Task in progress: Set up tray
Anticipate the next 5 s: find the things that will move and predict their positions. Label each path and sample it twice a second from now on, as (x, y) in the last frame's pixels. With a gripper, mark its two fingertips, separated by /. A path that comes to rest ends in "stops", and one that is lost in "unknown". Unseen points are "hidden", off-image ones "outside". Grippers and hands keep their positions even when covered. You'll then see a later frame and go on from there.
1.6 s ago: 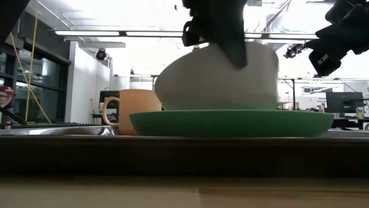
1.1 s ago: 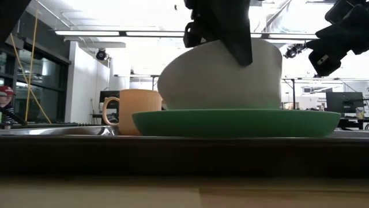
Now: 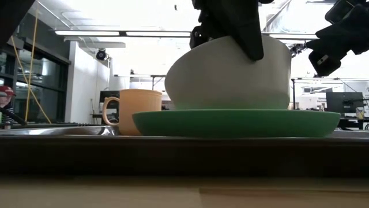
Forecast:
white bowl: (228, 84) (235, 94) (240, 102) (240, 102) (240, 102) (240, 102) (239, 102) (235, 102) stops
robot's left gripper: (253, 64)/(258, 58) (250, 66)/(259, 56) (233, 74)/(240, 66) (213, 86)/(218, 82) (205, 92)/(209, 90) (192, 106)/(195, 106) (186, 105)/(188, 106) (183, 105)/(186, 106) (182, 103)/(185, 104) (183, 60)/(186, 57) (141, 19)/(143, 13)

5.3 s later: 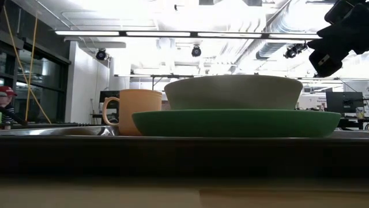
robot's left gripper: outside outside (47, 25)/(48, 22) (6, 65)/(7, 66) outside outside outside outside outside outside outside

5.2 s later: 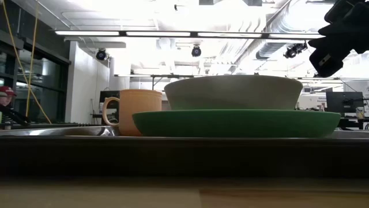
red cloth napkin: hidden hidden hidden hidden (2, 128) (7, 124) (13, 105) (21, 53) (32, 12) hidden hidden
robot's right gripper: (318, 33)/(312, 40) (318, 33)/(312, 40) (318, 33)/(312, 40) (318, 33)/(312, 40) (318, 33)/(312, 40) (318, 32)/(312, 40) (317, 24)/(311, 33) (316, 18)/(310, 26) outside/(309, 8) outside/(301, 4) outside

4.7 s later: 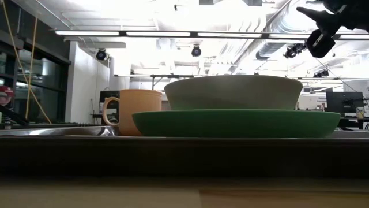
red cloth napkin: hidden hidden hidden hidden hidden hidden (196, 1) (210, 2) (214, 2) (219, 4) (220, 5)
robot's right gripper: outside/(299, 5) outside outside outside outside outside outside outside outside outside outside

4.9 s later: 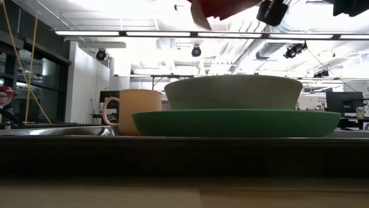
red cloth napkin: (222, 5) (211, 4) (210, 3) (186, 2) (198, 3) (210, 3) (219, 4) (219, 5) (224, 7) (236, 11) (259, 16)

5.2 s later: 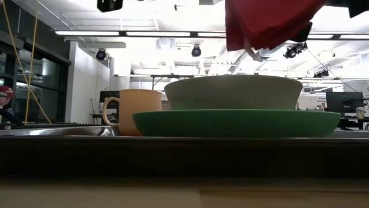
red cloth napkin: (269, 18) (301, 29) (318, 43) (326, 51) (329, 67) (333, 94) (339, 104) (338, 107) (337, 110) (337, 113) (338, 121)
robot's left gripper: (144, 0)/outside (132, 9)/outside (111, 3)/outside (99, 1)/outside (94, 1)/outside outside outside stops
robot's right gripper: outside outside (309, 14)/(309, 14) (322, 19)/(322, 19) (317, 32)/(317, 32) (314, 60)/(314, 60) (335, 68)/(335, 68) (348, 76)/(348, 76) outside outside outside

